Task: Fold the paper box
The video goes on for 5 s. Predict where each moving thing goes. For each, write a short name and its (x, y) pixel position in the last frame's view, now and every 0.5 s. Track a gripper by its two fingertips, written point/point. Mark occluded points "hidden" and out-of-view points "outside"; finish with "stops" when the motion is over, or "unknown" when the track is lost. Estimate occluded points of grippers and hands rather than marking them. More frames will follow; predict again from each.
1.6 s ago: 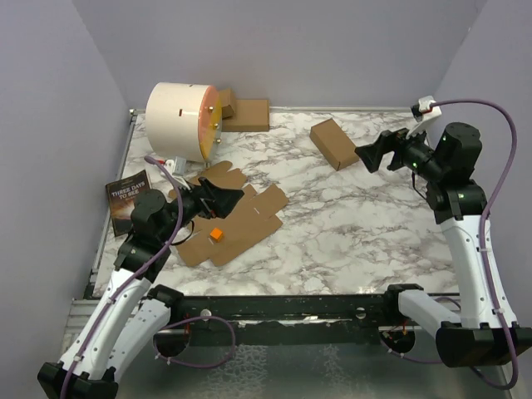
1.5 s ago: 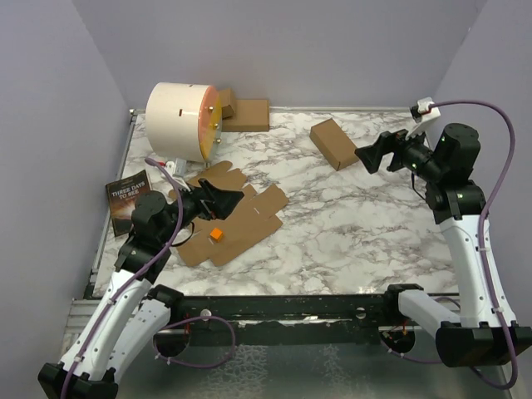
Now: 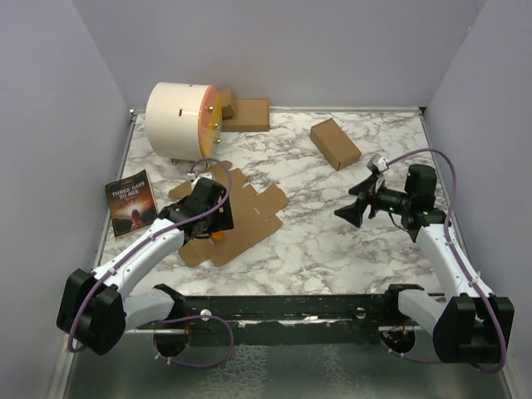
flat cardboard box blank: (230, 214) (230, 214) (230, 214) (233, 214) (238, 214) (244, 214) (258, 199) (274, 180) (287, 168) (285, 168) (271, 173)
small orange cube: (216, 234) (216, 234) (216, 234) (222, 237) (235, 242) (249, 248) (272, 237) (297, 222) (321, 215) (334, 219) (334, 219)
robot's left gripper: (203, 226)/(228, 222) (170, 211)/(189, 199) (178, 214)/(186, 204) (184, 210)/(187, 207) (189, 208)/(189, 208) (200, 208)/(200, 208) (219, 209)/(219, 209) (244, 184)/(244, 184) (259, 161)/(259, 161) (261, 151)/(261, 151) (243, 169)/(243, 169)

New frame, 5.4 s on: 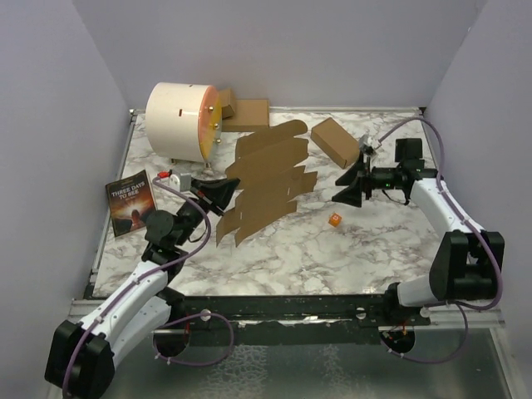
flat cardboard box blank: (266, 180) (271, 190) (278, 190) (282, 191) (284, 188) (285, 176) (287, 165) (289, 172) (291, 178) (290, 173) (290, 167)
robot's left gripper: (237, 177)/(237, 177) (237, 186)/(237, 186) (242, 186)/(242, 186) (244, 187)/(244, 187) (246, 187)/(246, 187) (220, 171)/(240, 184) (202, 143)/(233, 168) (222, 118)/(243, 151) (232, 144)/(243, 176) (238, 146)/(246, 175) (239, 142)/(247, 166)
robot's right gripper: (332, 198)/(334, 183) (333, 199)/(337, 181) (335, 200)/(340, 181) (334, 201)/(338, 186) (336, 194)/(336, 193) (344, 186)/(345, 185) (352, 175)/(353, 173) (355, 171)/(355, 170) stops

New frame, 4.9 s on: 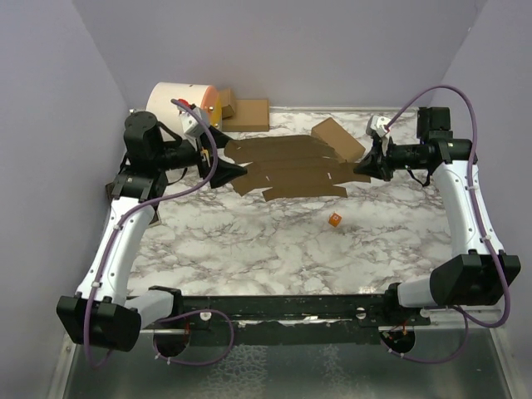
flat cardboard box blank: (290, 167) (290, 166) (290, 166) (290, 164) (289, 168) (285, 175) (284, 182) (286, 185) (287, 183) (285, 179) (285, 178)
robot's left gripper: (237, 142)/(247, 168) (242, 141)/(246, 154) (247, 146)/(249, 153) (250, 150)/(250, 150) (250, 154)/(250, 154) (243, 172)/(243, 172) (242, 178)/(242, 178) (244, 180)/(244, 180) (245, 178)/(245, 178) (248, 180)/(248, 180) (249, 180)/(249, 180)
robot's right gripper: (354, 170)/(355, 169) (354, 170)/(355, 169) (354, 171)/(355, 169) (354, 172)/(355, 170) (353, 173)/(354, 169) (346, 185)/(348, 164) (350, 158)/(351, 150) (334, 170)/(334, 164) (329, 183)/(328, 174) stops

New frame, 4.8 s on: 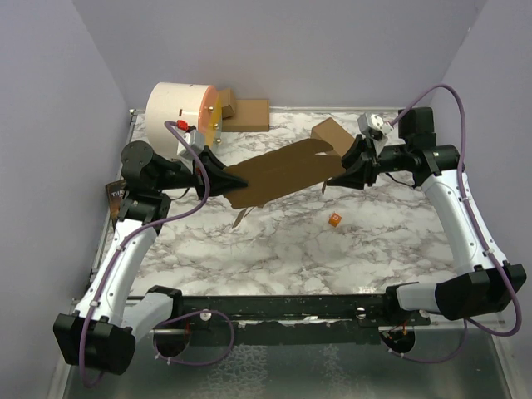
flat cardboard box blank: (284, 177) (287, 179) (290, 181) (291, 181) (292, 181) (291, 183) (288, 180) (286, 175) (288, 151) (288, 126) (289, 118)
robot's left gripper: (249, 180)/(249, 180) (250, 176)/(250, 176) (251, 172)/(251, 172) (251, 171)/(251, 171) (251, 171)/(251, 171) (251, 172)/(251, 172) (246, 173)/(246, 173) (246, 173)/(246, 173) (244, 152)/(244, 152) (229, 118)/(229, 118) (228, 114)/(228, 114)
robot's right gripper: (326, 182)/(325, 174) (327, 184)/(326, 174) (326, 187)/(325, 175) (327, 191)/(325, 178) (326, 185)/(326, 183) (330, 193)/(327, 172) (367, 164)/(378, 139) (376, 161)/(384, 153) (368, 169)/(373, 160) (377, 141)/(382, 133) (373, 125)/(375, 122)

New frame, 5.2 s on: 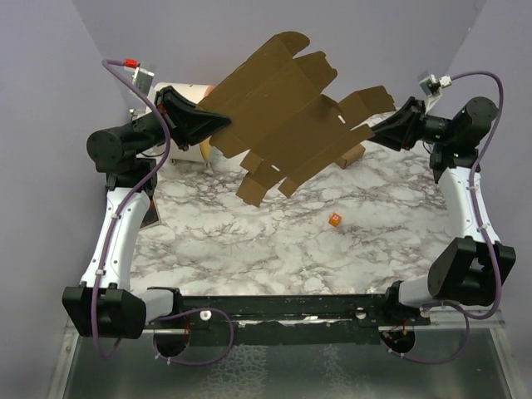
robot's right gripper: (367, 135)/(367, 130) (365, 142)/(365, 135) (364, 147)/(364, 139) (365, 148)/(363, 141) (365, 148)/(363, 141) (361, 152)/(358, 143) (353, 158)/(350, 150) (351, 165)/(347, 153) (376, 169)/(378, 154) (374, 141)/(374, 136) (370, 140)/(370, 134)

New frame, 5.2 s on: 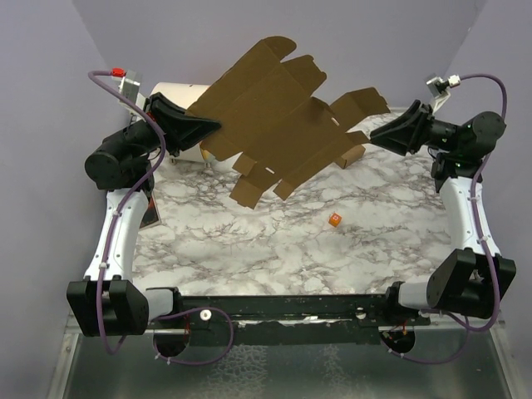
flat cardboard box blank: (281, 121) (281, 123) (282, 124) (280, 123) (280, 126) (281, 128) (281, 133) (275, 136) (276, 155) (288, 185) (297, 194)
robot's left gripper: (218, 119)/(218, 119) (218, 119)/(218, 119) (218, 119)/(218, 119) (218, 120)/(218, 120) (218, 121)/(218, 121) (218, 124)/(218, 124) (219, 128)/(219, 128) (219, 133)/(219, 133) (237, 151)/(237, 151) (254, 176)/(254, 176) (266, 183)/(266, 183)
robot's right gripper: (371, 137)/(371, 132) (363, 135)/(363, 130) (356, 147)/(354, 139) (349, 152)/(347, 145) (347, 153)/(347, 152) (348, 154)/(347, 152) (348, 163)/(346, 152) (380, 164)/(389, 139) (369, 152)/(375, 117) (333, 167)/(335, 136) (317, 177)/(316, 152)

